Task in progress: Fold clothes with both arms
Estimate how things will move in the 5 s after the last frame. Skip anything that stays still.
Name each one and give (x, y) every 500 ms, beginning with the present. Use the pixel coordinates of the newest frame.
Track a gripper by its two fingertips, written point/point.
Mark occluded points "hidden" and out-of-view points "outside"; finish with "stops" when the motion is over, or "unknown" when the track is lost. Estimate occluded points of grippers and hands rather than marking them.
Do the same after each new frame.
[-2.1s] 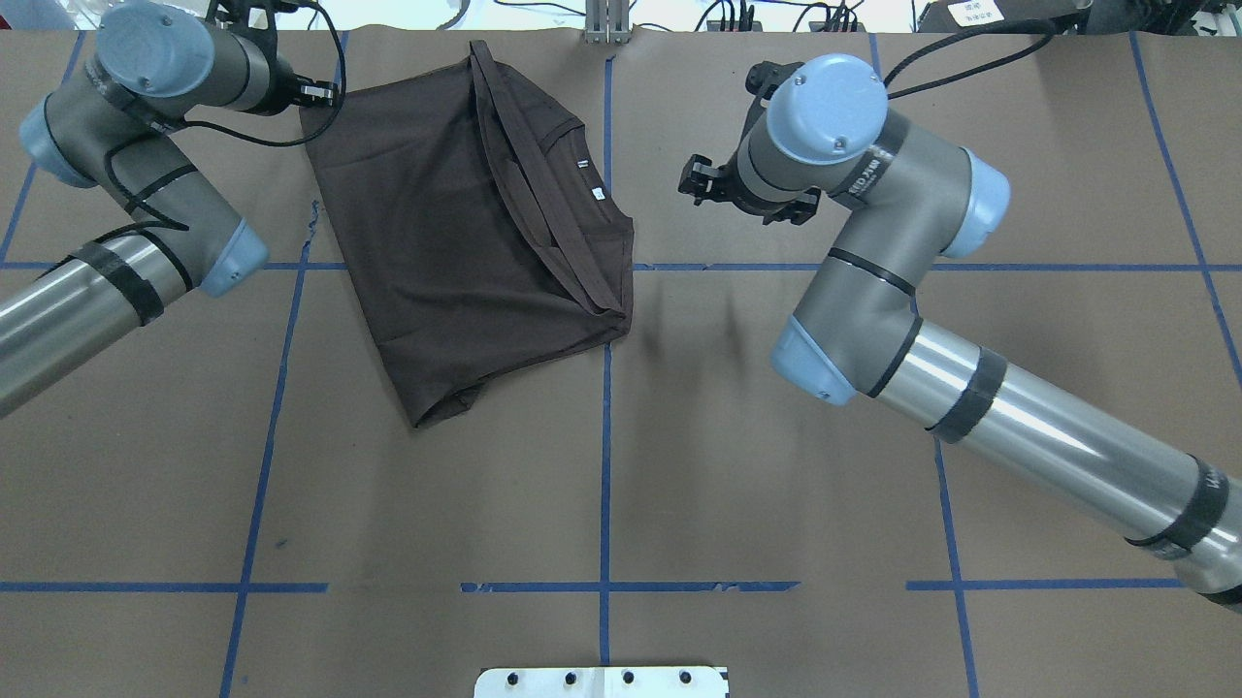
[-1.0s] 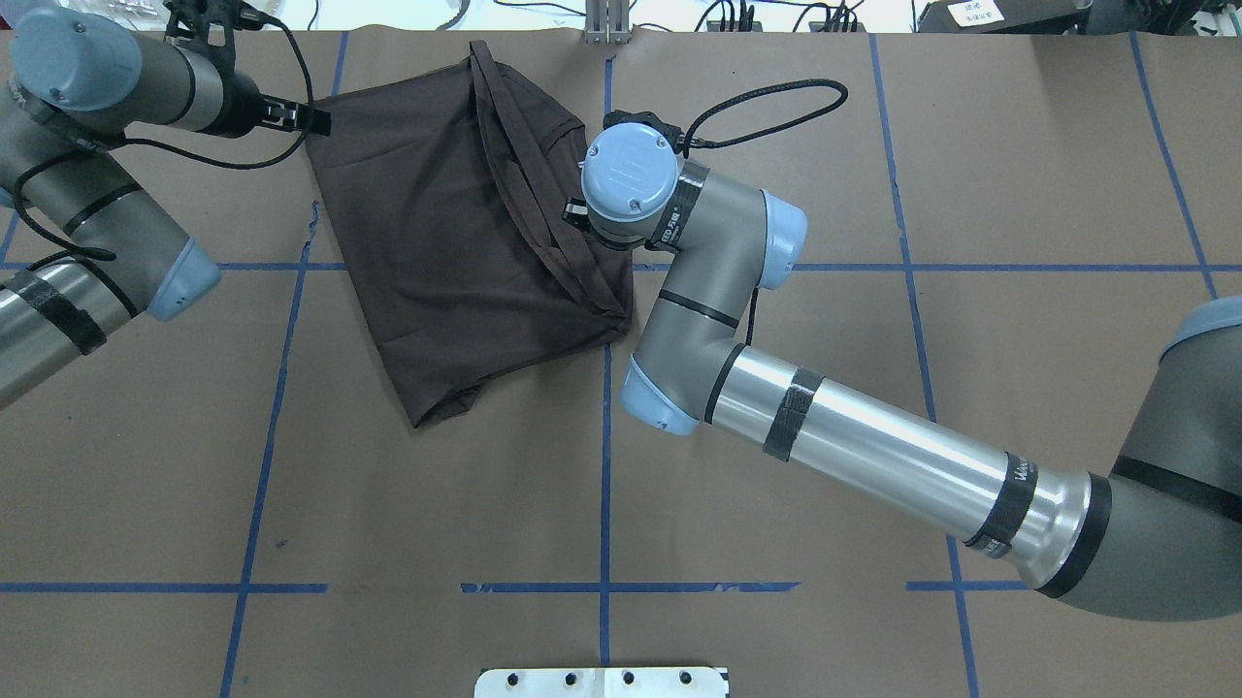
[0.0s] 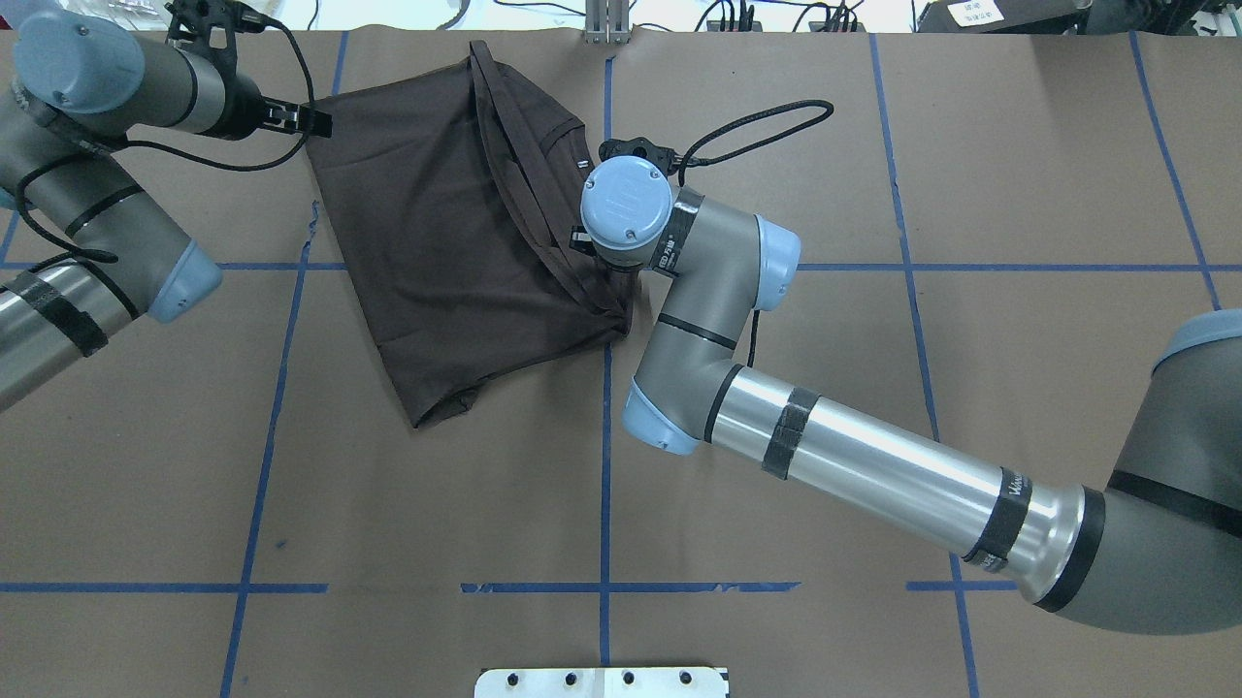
dark brown T-shirt: (472, 233) (472, 233) (480, 236) (560, 288) (631, 346) (642, 363) stops
robot's right gripper: (617, 257)/(638, 260) (624, 261)/(625, 261) (629, 255)/(630, 255) (710, 327)/(710, 327) (769, 455)/(770, 455) (763, 477)/(773, 477) (688, 481)/(740, 476) (682, 516)/(737, 501) (693, 542)/(731, 529) (713, 527)/(718, 526) (753, 523)/(753, 523)

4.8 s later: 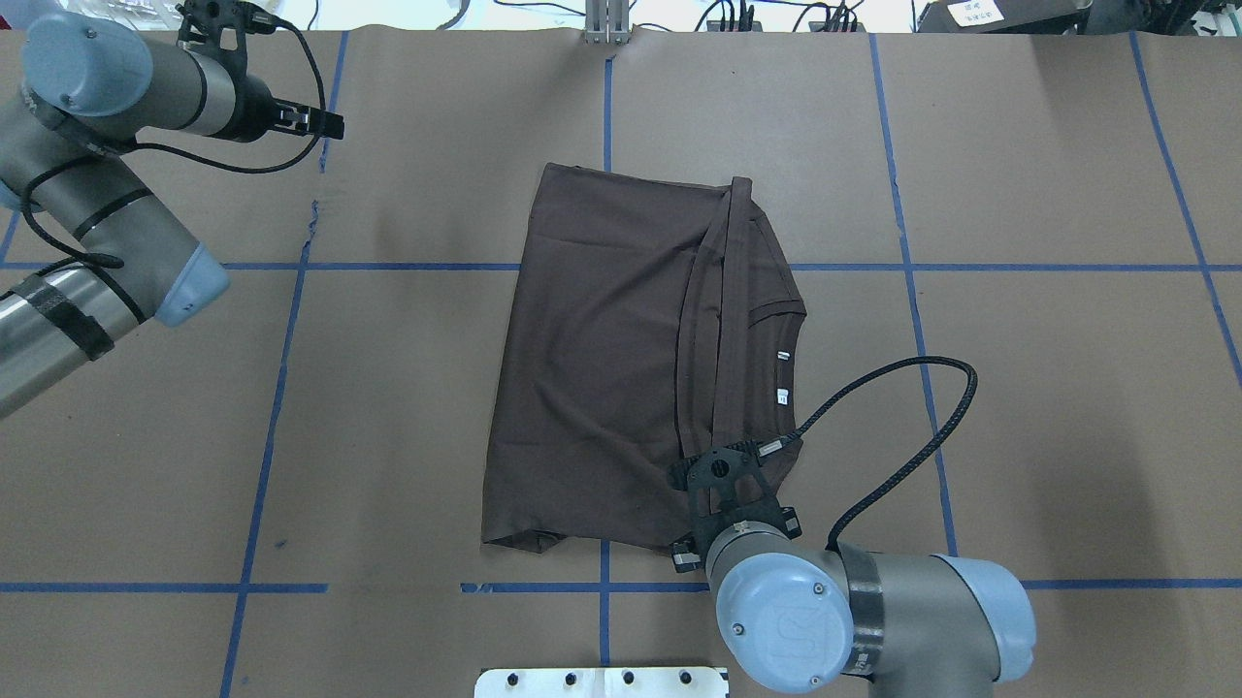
robot's left gripper: (278, 118)/(341, 131) (278, 119)/(342, 132) (279, 119)/(342, 132) (280, 122)/(344, 135) (282, 124)/(345, 136) (283, 124)/(346, 137) (283, 125)/(346, 138) (283, 125)/(346, 138) (285, 126)/(348, 139) (297, 129)/(359, 140) (350, 249)/(410, 247)
robot's right gripper: (727, 523)/(727, 523) (787, 526)/(787, 526) (797, 555)/(797, 555) (748, 539)/(796, 532) (711, 490)/(783, 472) (727, 487)/(760, 478) (740, 483)/(751, 480) (758, 477)/(758, 477) (798, 497)/(800, 497) (768, 486)/(818, 483) (757, 448)/(836, 451)

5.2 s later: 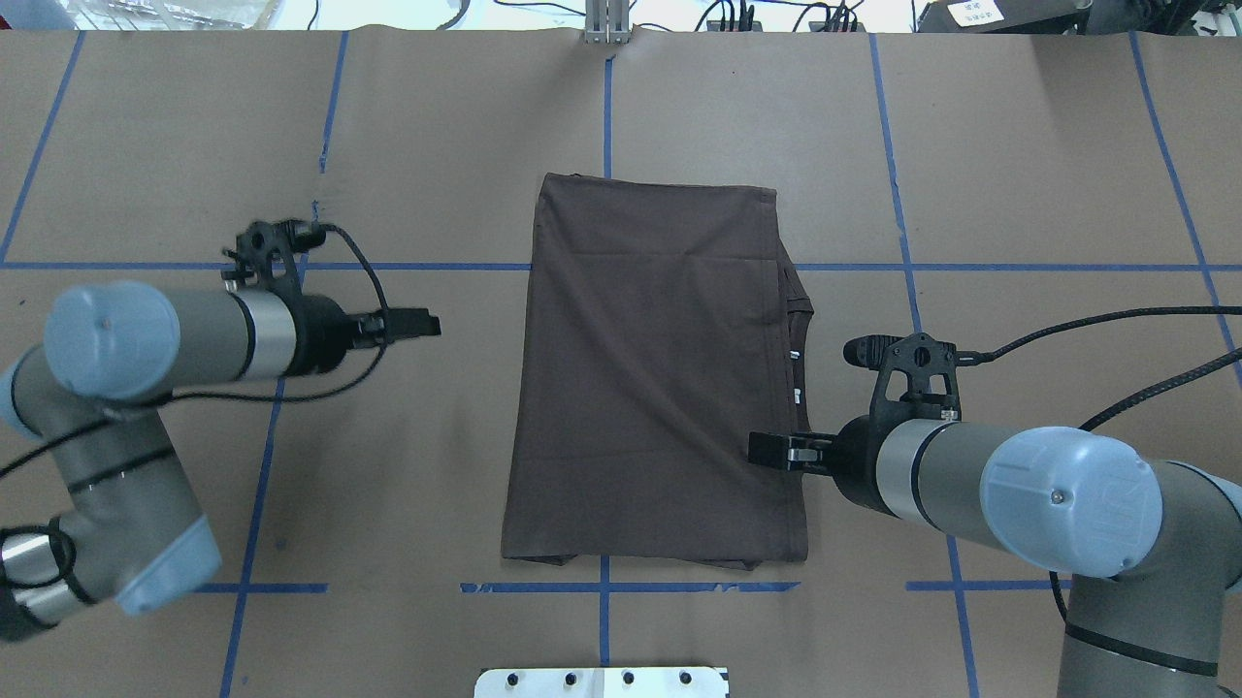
robot's left gripper: (376, 330)/(436, 320) (459, 457)/(496, 439) (482, 498)/(520, 481) (493, 515)/(531, 498) (502, 516)/(540, 499) (507, 530)/(545, 514) (516, 534)/(548, 521) (534, 527)/(535, 527) stops
robot's right gripper: (758, 444)/(836, 449) (757, 436)/(836, 443) (758, 435)/(836, 442) (758, 435)/(837, 442) (759, 434)/(838, 442) (759, 434)/(838, 441) (760, 433)/(839, 440) (761, 432)/(839, 442) (757, 448)/(810, 484) (718, 488)/(766, 528) (717, 507)/(763, 545)

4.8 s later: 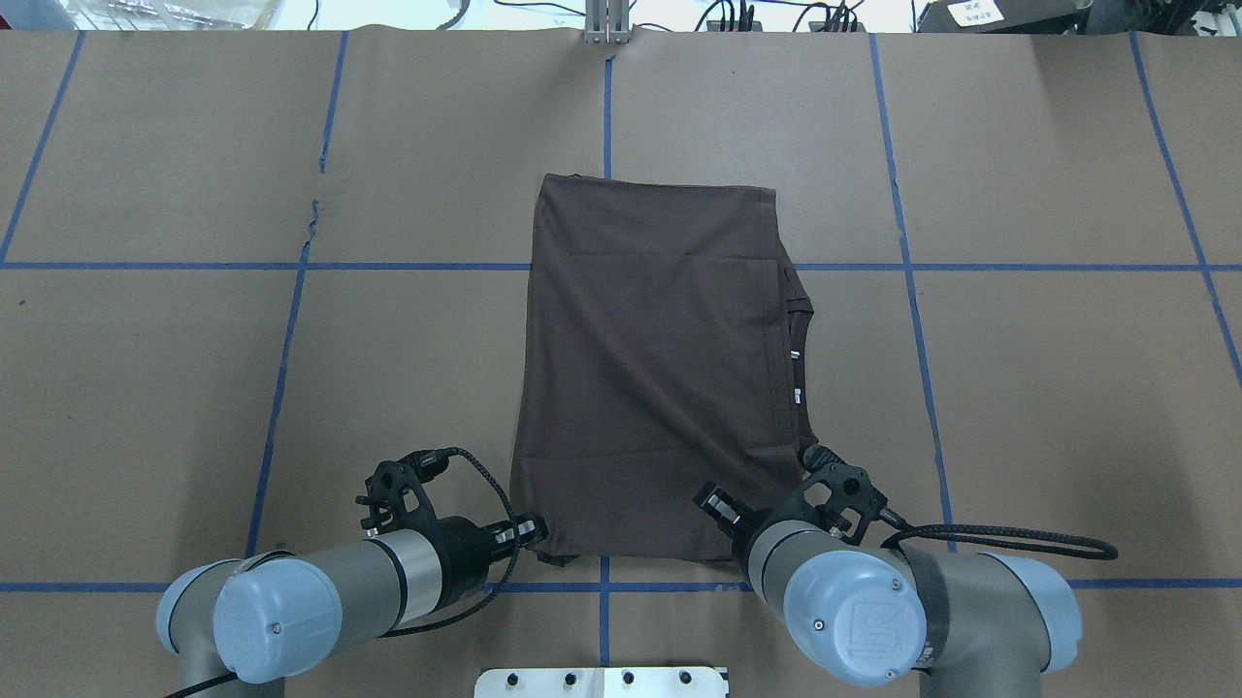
dark brown T-shirt: (658, 372) (658, 372) (658, 372) (658, 372) (658, 372) (658, 372) (658, 372) (655, 375) (651, 382) (626, 441) (617, 420)
robot's left gripper: (543, 526)/(544, 525) (542, 525)/(544, 525) (542, 526)/(543, 525) (542, 526)/(543, 526) (542, 526)/(542, 526) (542, 527)/(543, 526) (542, 527)/(543, 526) (542, 526)/(544, 525) (515, 534)/(517, 533) (489, 558)/(491, 557) (514, 483)/(516, 482)
robot's right gripper: (716, 502)/(763, 541) (720, 510)/(767, 549) (725, 511)/(773, 550) (729, 511)/(778, 550) (732, 513)/(780, 550) (730, 511)/(769, 543) (735, 510)/(747, 521) (737, 509)/(739, 512) (726, 505)/(728, 508) (732, 549)/(735, 552) (702, 449)/(705, 452)

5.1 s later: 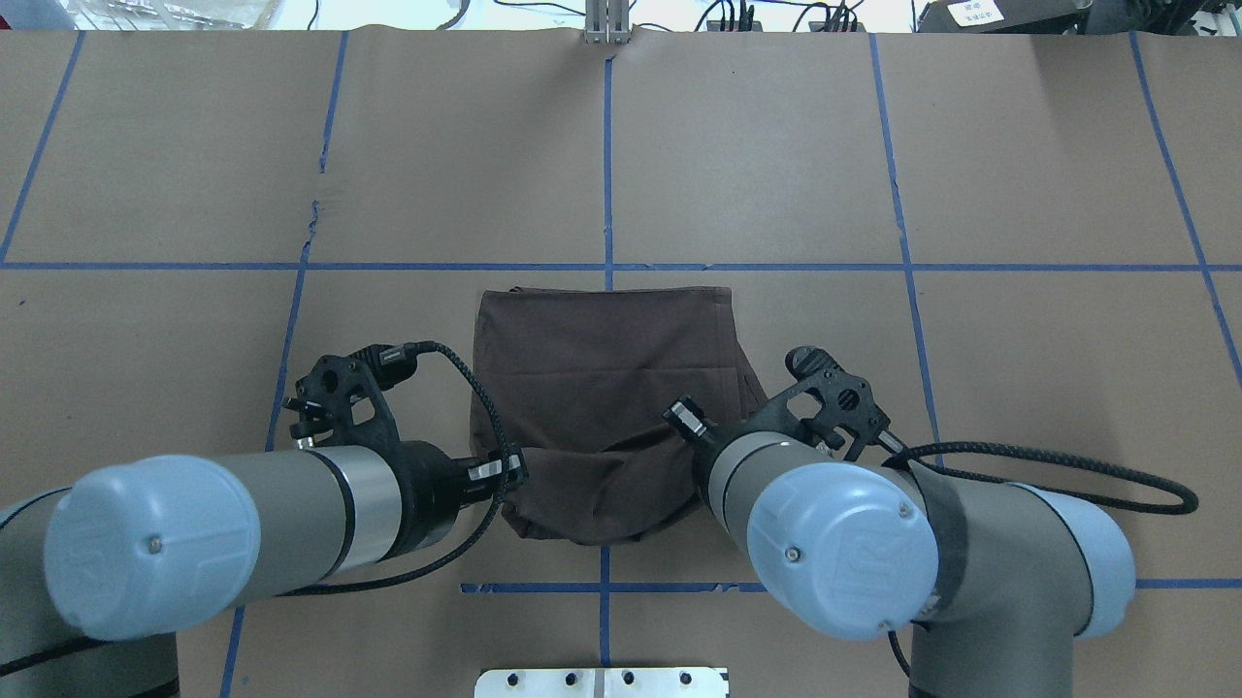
dark brown T-shirt: (617, 413) (619, 388) (619, 380) (618, 375) (617, 374) (617, 373) (617, 372) (617, 371) (617, 371) (618, 361) (619, 353)
robot's left gripper: (514, 468)/(515, 468) (508, 365)/(509, 364) (507, 287)/(509, 286) (507, 274)/(508, 274) (506, 282)/(507, 282) (493, 282)/(513, 278) (431, 273)/(500, 267) stops
robot's right gripper: (701, 433)/(704, 436) (696, 346)/(699, 349) (691, 324)/(694, 326) (683, 316)/(686, 318) (686, 303)/(688, 305) (672, 291)/(701, 311) (617, 312)/(685, 339) (604, 363)/(676, 368) (619, 360)/(689, 361) (643, 296)/(710, 297) (677, 214)/(743, 213)

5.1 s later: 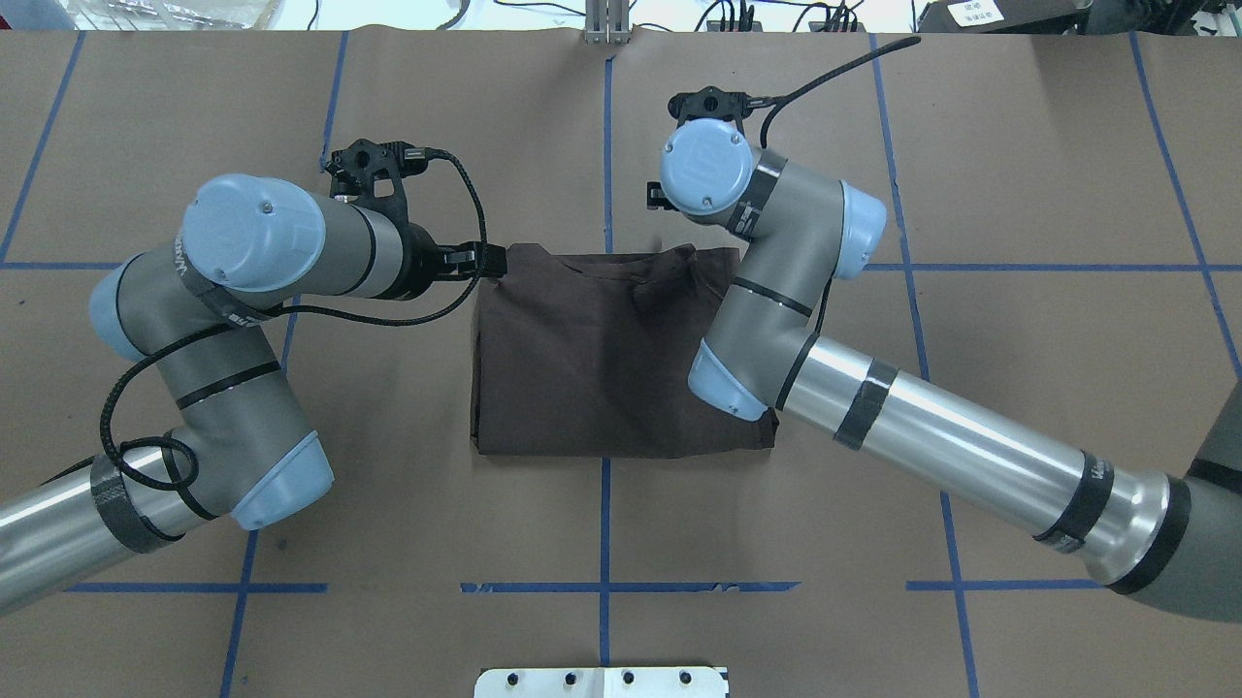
robot's left gripper: (429, 275)/(498, 269) (452, 284)/(520, 273) (468, 276)/(534, 264) (443, 270)/(509, 264) (390, 239)/(457, 245) (322, 186)/(394, 200) (100, 188)/(182, 219) outside outside outside outside
robot's right gripper: (677, 205)/(744, 205) (675, 169)/(745, 173) (693, 174)/(764, 178) (701, 179)/(772, 183) (706, 184)/(776, 187) (778, 181)/(851, 181) (1029, 210)/(1106, 190) outside outside outside outside

